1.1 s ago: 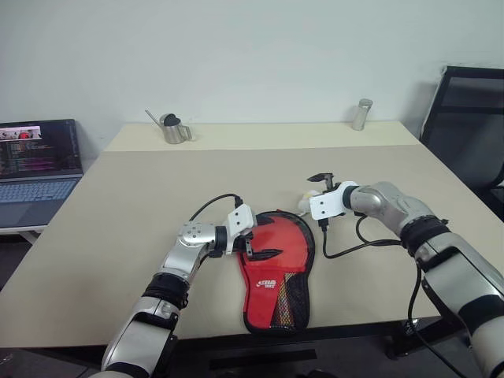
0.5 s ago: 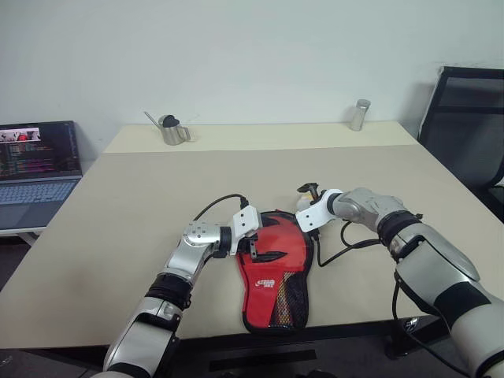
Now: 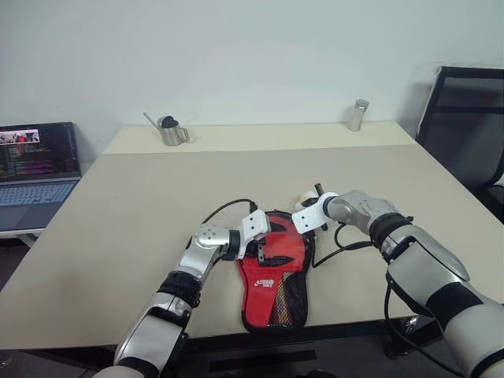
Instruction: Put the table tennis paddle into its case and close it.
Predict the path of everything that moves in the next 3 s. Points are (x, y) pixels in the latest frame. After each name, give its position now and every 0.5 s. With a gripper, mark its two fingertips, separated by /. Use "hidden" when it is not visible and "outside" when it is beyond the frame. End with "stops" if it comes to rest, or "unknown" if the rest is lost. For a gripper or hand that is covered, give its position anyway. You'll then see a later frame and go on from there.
white plush zipper charm: (308, 203) (320, 203) (344, 232) (349, 281) (357, 318) (349, 371) (344, 358)
red and black paddle case: (275, 269) (275, 269) (275, 269) (280, 270) (286, 271) stops
left gripper: (287, 229)/(295, 259) (288, 226)/(296, 256) (287, 228)/(296, 257) (292, 229)/(301, 257) (298, 229)/(307, 258) (305, 227)/(314, 255) (300, 229)/(318, 255)
right gripper: (301, 203)/(303, 213) (313, 201)/(315, 212) (339, 228)/(342, 238) (346, 274)/(347, 285) (354, 309)/(354, 321) (351, 361)/(351, 376) (346, 353)/(343, 371)

